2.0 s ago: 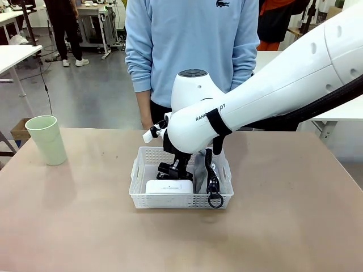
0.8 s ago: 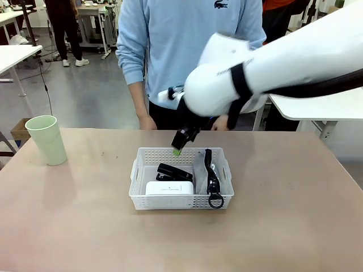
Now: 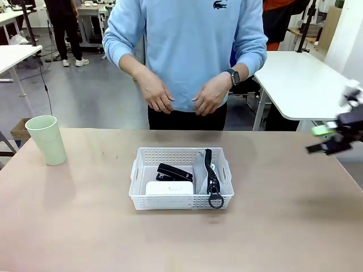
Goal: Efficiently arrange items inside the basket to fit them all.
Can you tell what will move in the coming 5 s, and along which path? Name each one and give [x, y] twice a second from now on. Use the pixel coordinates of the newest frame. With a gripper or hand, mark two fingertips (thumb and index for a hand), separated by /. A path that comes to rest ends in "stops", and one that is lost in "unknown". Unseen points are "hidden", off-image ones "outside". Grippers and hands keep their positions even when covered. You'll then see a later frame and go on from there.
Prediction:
black stapler: [175, 173] [175, 173] [172, 180] [171, 181] stops
hand on the left: [174, 100]/[172, 110] [169, 162]/[166, 175] [165, 172]/[164, 183] [155, 145]/[153, 154] [145, 119]/[142, 124] [143, 129]/[139, 135] [141, 135]/[137, 142] [140, 134]/[136, 141] [139, 133]/[135, 141] [140, 134]/[137, 141] [148, 133]/[144, 141]
hand on the right: [193, 100]/[195, 110] [176, 164]/[174, 176] [174, 173]/[173, 183] [187, 144]/[187, 150] [199, 114]/[202, 118] [203, 127]/[206, 133] [206, 135]/[209, 142] [206, 134]/[210, 142] [206, 134]/[210, 141] [204, 135]/[208, 142] [211, 135]/[214, 142]
robot's left gripper: outside outside outside outside outside outside outside outside outside outside [5, 147]/[5, 126]
robot's right gripper: [308, 150]/[314, 132] [344, 165]/outside [342, 169]/[362, 145] stops

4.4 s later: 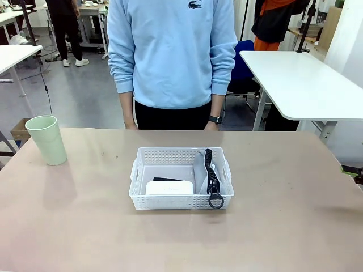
hand on the left: [139, 134]/[135, 141] [147, 134]/[143, 141] [154, 133]/[150, 141] [160, 133]/[156, 141] stops
hand on the right: [203, 135]/[206, 142] [210, 135]/[213, 142] [216, 135]/[219, 142] [221, 135]/[224, 142] stops
robot's left gripper: outside [5, 145]/[5, 123] [9, 150]/[10, 131] [11, 152]/[13, 133] [26, 163]/[29, 145] [35, 168]/[38, 152] [38, 172]/[43, 156] [42, 171]/[45, 156] [47, 166]/[48, 151] [52, 166]/[54, 152] [56, 160]/[57, 147]

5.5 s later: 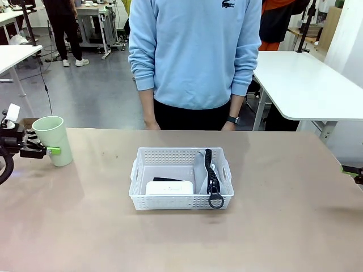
light green cup: [53, 141] [54, 141] [54, 141] [50, 138] [23, 138] [0, 143] [0, 141] [15, 136] [76, 137] [138, 139] [155, 144]
robot's left gripper: [59, 153]/[60, 139] [58, 146]/[61, 133] [64, 140]/[64, 139] [60, 141]/[61, 134] [24, 134]/[32, 122] outside outside [11, 146]/[30, 125] [108, 142]/[117, 122] [152, 152]/[158, 133] [157, 152]/[162, 134]

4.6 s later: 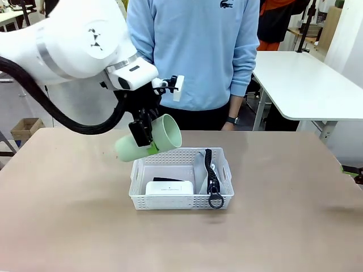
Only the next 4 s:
light green cup: [150, 139] [156, 145] [162, 151] [168, 148] [168, 156] [168, 160] [170, 161] [170, 162] [169, 166]
robot's left gripper: [155, 152]/[161, 134] [157, 152]/[162, 134] [170, 162]/[170, 146] [178, 159]/[175, 144] [178, 166]/[175, 151] [178, 172]/[175, 156] stops

